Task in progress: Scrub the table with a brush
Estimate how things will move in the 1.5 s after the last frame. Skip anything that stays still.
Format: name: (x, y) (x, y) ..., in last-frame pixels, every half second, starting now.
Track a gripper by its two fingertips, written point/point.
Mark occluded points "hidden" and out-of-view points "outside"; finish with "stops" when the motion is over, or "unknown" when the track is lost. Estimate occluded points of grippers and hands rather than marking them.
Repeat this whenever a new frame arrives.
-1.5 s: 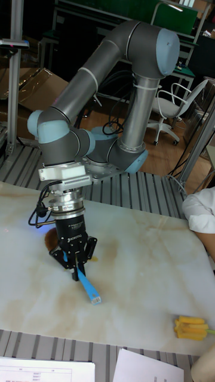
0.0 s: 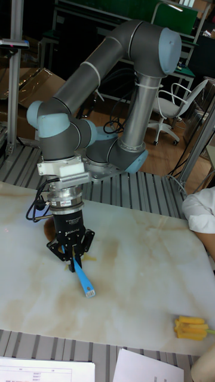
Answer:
blue-handled brush with brown head: (67, 253) (64, 246) (61, 241) (61, 241)
black two-finger gripper: (72, 271)/(80, 269) (67, 267)/(84, 262) (62, 263)/(84, 255) (58, 254)/(71, 251)

